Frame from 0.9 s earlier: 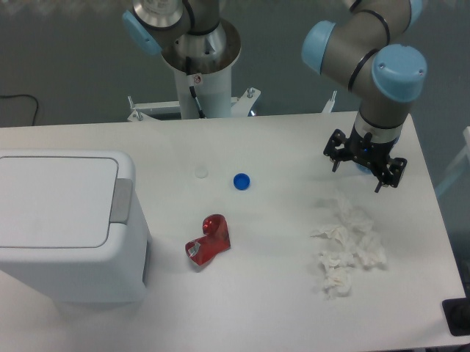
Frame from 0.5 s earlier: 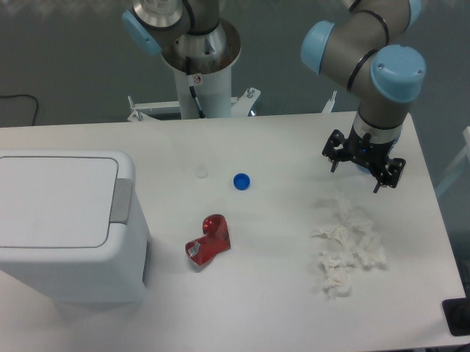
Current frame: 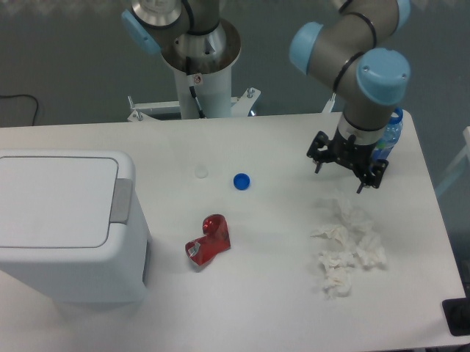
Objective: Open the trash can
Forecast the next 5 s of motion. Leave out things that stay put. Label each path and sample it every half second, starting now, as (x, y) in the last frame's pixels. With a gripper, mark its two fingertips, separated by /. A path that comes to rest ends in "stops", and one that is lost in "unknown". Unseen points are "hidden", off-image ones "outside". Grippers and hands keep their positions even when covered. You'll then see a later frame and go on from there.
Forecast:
gripper: (365, 184)/(325, 165) (325, 182)/(281, 171) (285, 196)/(235, 189) (227, 188)/(201, 186) (174, 179)/(174, 179) (142, 181)/(142, 181) (127, 196)/(127, 196) (122, 203)/(122, 203) stops

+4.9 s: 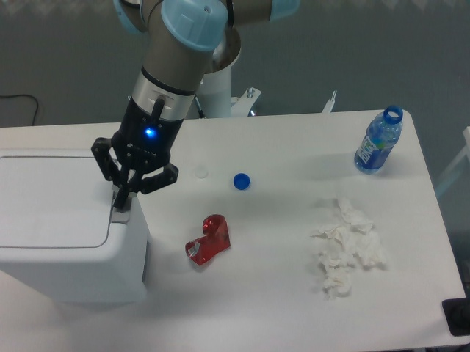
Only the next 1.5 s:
white trash can lid: (56, 202) (36, 195) (16, 188) (3, 183)
gripper: (123, 203)/(123, 203) (124, 203)/(124, 203) (124, 203)/(124, 203) (191, 201)/(140, 187)

